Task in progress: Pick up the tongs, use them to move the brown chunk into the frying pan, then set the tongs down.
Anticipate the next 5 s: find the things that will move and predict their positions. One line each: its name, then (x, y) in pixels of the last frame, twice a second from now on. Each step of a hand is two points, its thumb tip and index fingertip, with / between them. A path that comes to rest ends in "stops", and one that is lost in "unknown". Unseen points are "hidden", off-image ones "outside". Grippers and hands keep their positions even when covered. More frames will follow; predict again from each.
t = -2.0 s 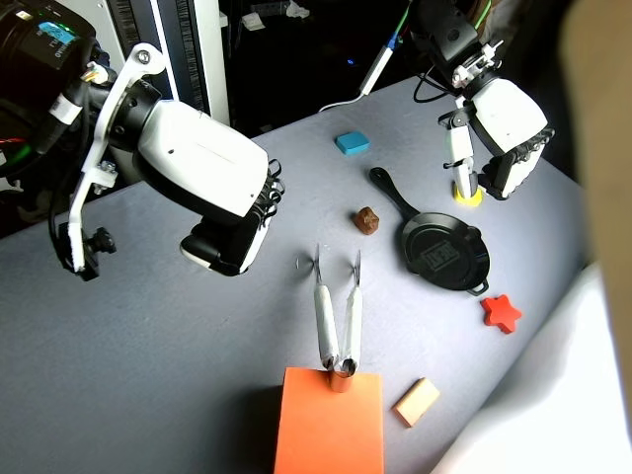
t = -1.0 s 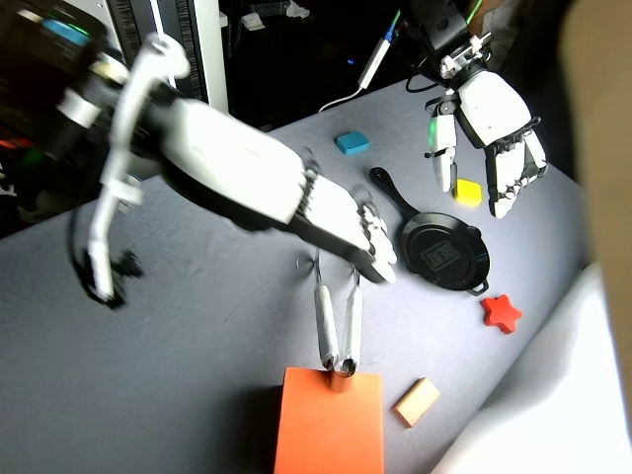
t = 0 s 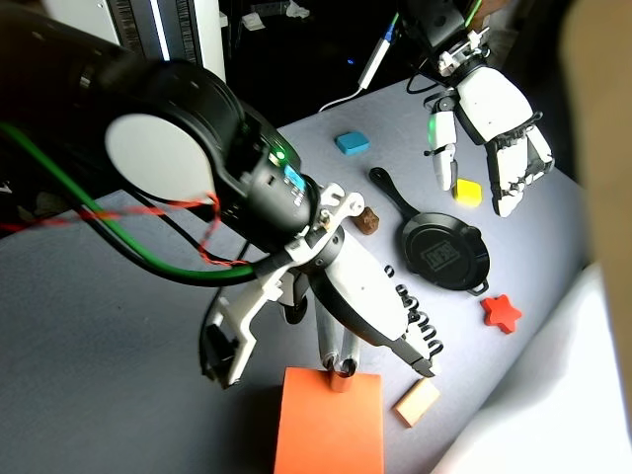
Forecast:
white-handled metal tongs: (339, 321) (339, 321) (339, 321) (339, 321) (339, 321) (335, 323) (341, 307) (346, 274) (337, 249) (335, 229) (335, 222)
left robot hand: (293, 317)/(412, 343) (297, 329)/(406, 347) (299, 331)/(405, 347) (297, 338)/(400, 354) (306, 345)/(382, 353) (305, 345)/(365, 340) (304, 332)/(360, 327) (316, 289)/(363, 298) (318, 253)/(359, 279) (318, 232)/(355, 260) (318, 222)/(353, 251)
right robot hand: (445, 188)/(501, 213) (445, 187)/(501, 212) (444, 184)/(512, 208) (444, 184)/(520, 207) (438, 183)/(526, 204) stops

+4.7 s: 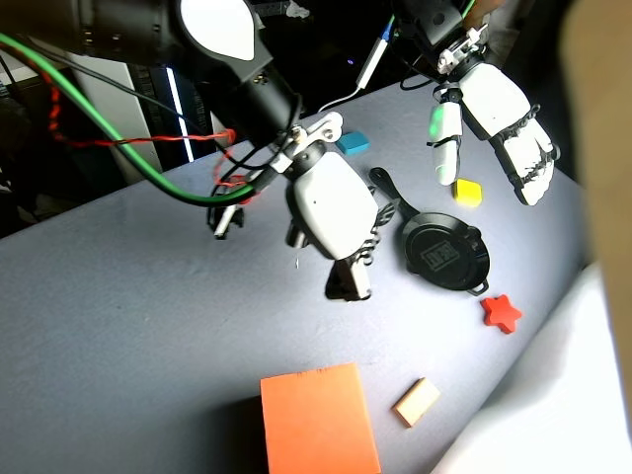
white-handled metal tongs: (335, 221) (335, 222) (334, 226) (333, 237) (334, 237) (333, 238) (331, 241) (328, 244) (353, 247) (378, 251) (398, 253)
brown chunk: (366, 220) (366, 220) (366, 220) (366, 220) (366, 220) (370, 224) (375, 231) (380, 237) (399, 238) (418, 238) (433, 240)
left robot hand: (318, 223)/(354, 252) (318, 222)/(352, 250) (317, 224)/(349, 253) (315, 234)/(345, 263) (317, 233)/(346, 262) (317, 232)/(342, 261) (313, 231)/(334, 263) (310, 230)/(326, 264) (337, 234)/(352, 267) (363, 239)/(377, 271) (384, 241)/(400, 274)
right robot hand: (445, 183)/(528, 203) (450, 183)/(532, 203) (454, 184)/(536, 202) (456, 184)/(538, 202) (456, 184)/(538, 202) (456, 184)/(539, 202) (458, 184)/(540, 202) (460, 184)/(541, 202) (466, 184)/(547, 201) (471, 184)/(554, 200) (476, 185)/(559, 199)

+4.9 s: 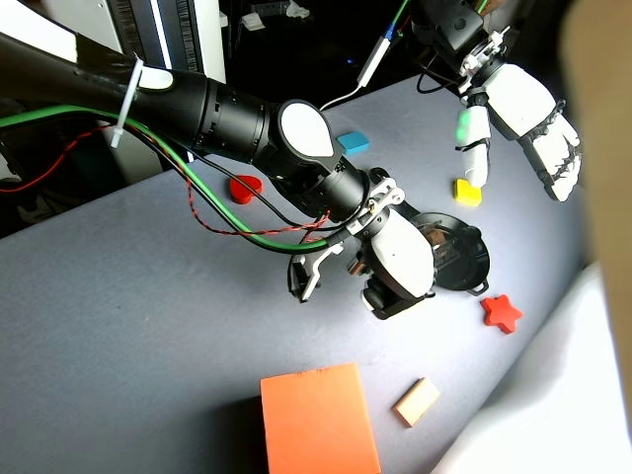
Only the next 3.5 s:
white-handled metal tongs: (398, 254) (400, 251) (403, 248) (387, 252) (345, 267) (312, 277) (309, 270) (305, 260)
brown chunk: (433, 239) (436, 244) (440, 249) stops
left robot hand: (384, 242)/(398, 274) (385, 239)/(409, 275) (386, 237)/(419, 277) (371, 240)/(411, 282) (331, 253)/(375, 291) (296, 263)/(344, 295) (283, 260)/(335, 286) (267, 260)/(314, 293)
right robot hand: (476, 185)/(559, 199) (475, 184)/(558, 199) (474, 184)/(557, 199) (467, 183)/(549, 201) (451, 183)/(531, 204) (436, 182)/(516, 206) (430, 181)/(512, 206) (431, 181)/(512, 206)

